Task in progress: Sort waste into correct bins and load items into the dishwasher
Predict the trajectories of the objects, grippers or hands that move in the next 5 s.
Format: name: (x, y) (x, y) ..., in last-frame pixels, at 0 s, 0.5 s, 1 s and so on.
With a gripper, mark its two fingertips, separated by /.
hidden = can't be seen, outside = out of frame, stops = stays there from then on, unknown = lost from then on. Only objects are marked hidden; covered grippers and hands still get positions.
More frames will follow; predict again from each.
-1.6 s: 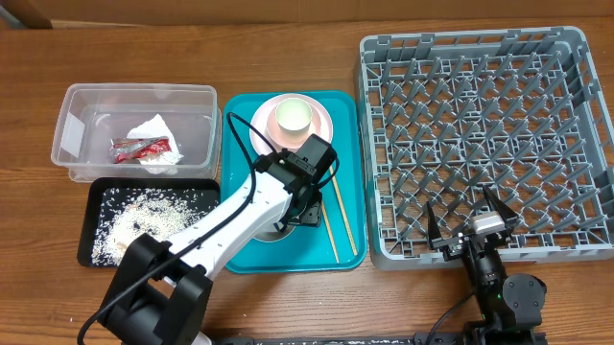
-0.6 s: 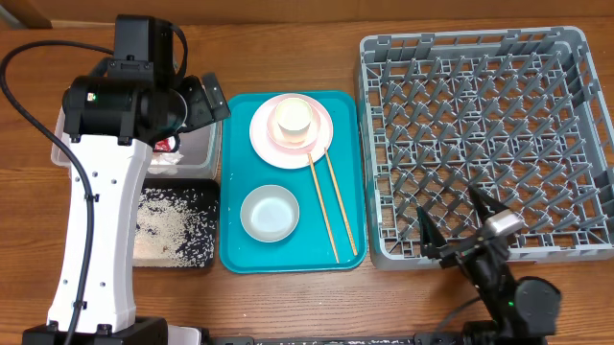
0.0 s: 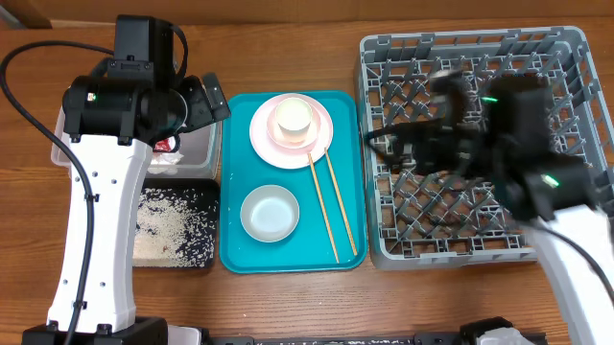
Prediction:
wooden chopstick: (323, 208) (323, 208) (323, 208) (323, 208) (323, 208) (323, 208) (323, 208) (323, 208) (325, 208) (342, 195) (367, 173)
robot's right gripper: (365, 143)/(400, 134) (310, 189)/(327, 186) (310, 193)/(326, 187) (303, 190)/(314, 184) (305, 190)/(319, 184) (307, 191)/(321, 184) (300, 186)/(316, 179) (307, 190)/(324, 183) (313, 187)/(327, 181) (319, 187)/(326, 184) (327, 186)/(327, 186)

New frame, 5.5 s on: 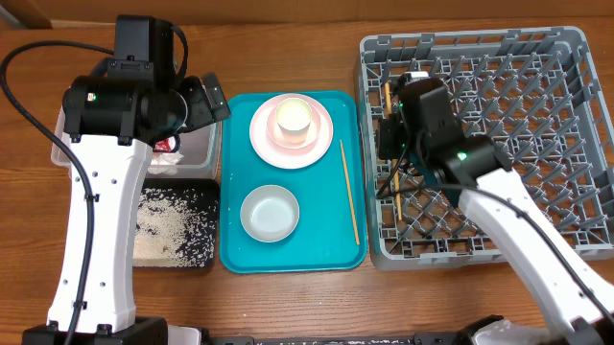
wooden chopstick: (393, 151) (382, 172) (379, 176) (379, 176) (379, 176) (379, 176) (379, 176) (379, 177) stops
robot's right gripper: (388, 128)/(388, 128) (383, 138)/(389, 137) (355, 135)/(367, 133) (312, 164)/(326, 159) (323, 173)/(337, 169) (326, 177)/(345, 173) (330, 176)/(349, 173) (336, 169)/(357, 167) (336, 178)/(356, 176) (332, 180)/(357, 179) (333, 183)/(349, 183)

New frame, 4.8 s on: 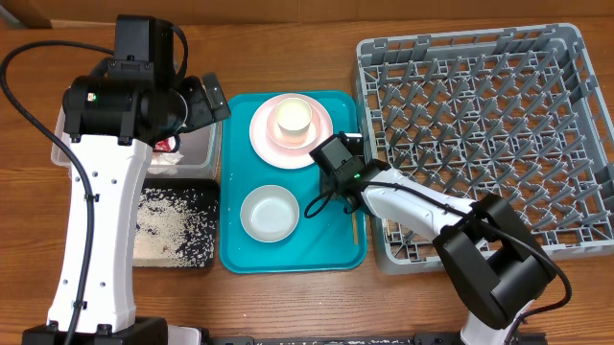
wooden chopstick: (351, 191) (342, 191) (345, 185) (359, 173) (373, 161) (379, 159) (378, 166) (378, 169) stops
robot's right gripper: (329, 183)/(353, 182) (339, 184)/(344, 184) (338, 168)/(338, 167) (388, 116)/(389, 116) (391, 125)/(396, 125) (379, 136)/(388, 134) (375, 153)/(383, 151) (372, 163)/(375, 163) (372, 161)/(374, 161) (370, 159)/(375, 159) (364, 128)/(377, 128)

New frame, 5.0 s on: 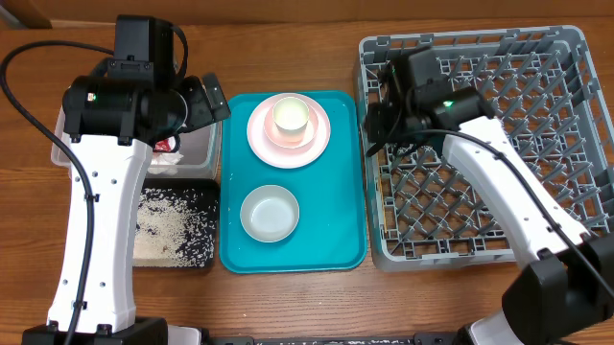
robot's right gripper: (364, 128)/(377, 128) (318, 122)/(332, 118) (280, 111)/(295, 101) (270, 102)/(285, 89) (273, 126)/(286, 111) (259, 123)/(267, 109) (265, 129)/(271, 119) (269, 129)/(276, 118) (273, 130)/(280, 120) (277, 133)/(281, 126) (277, 132)/(281, 128)

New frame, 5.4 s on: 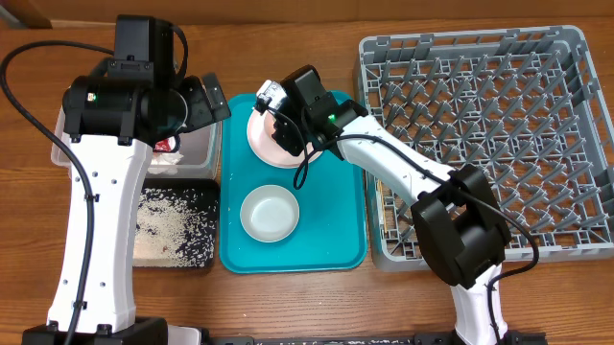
white cup: hidden hidden (327, 70) (374, 48) (371, 62) (372, 67) (377, 60) stops
robot's right gripper: (279, 129)/(279, 129) (279, 123)/(279, 123) (319, 68)/(319, 68) (395, 43)/(395, 43) (383, 60)/(383, 60) (380, 70)/(380, 70) (381, 73)/(381, 73) (392, 77)/(392, 77) (395, 77)/(395, 77) (403, 36)/(404, 36) (358, 30)/(358, 30)

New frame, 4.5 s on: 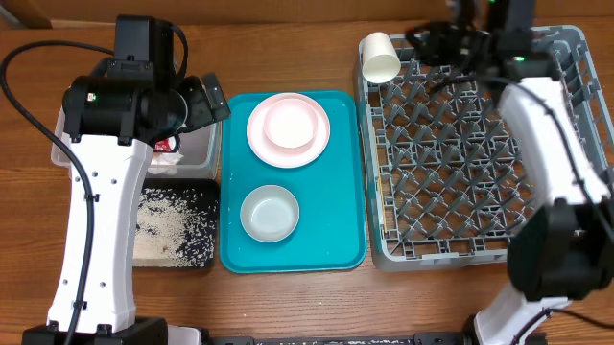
white cup: (380, 58) (380, 58) (380, 58) (379, 63) (381, 87) hidden hidden (383, 91) stops
robot's right gripper: (403, 36)/(404, 36) (358, 30)/(358, 30) (378, 48)/(378, 48) (379, 60)/(379, 60) (380, 70)/(380, 70) (322, 112)/(324, 111) (268, 223)/(274, 215) (243, 234)/(250, 220) (242, 242)/(249, 228) (249, 239)/(252, 231) (252, 235)/(252, 235)

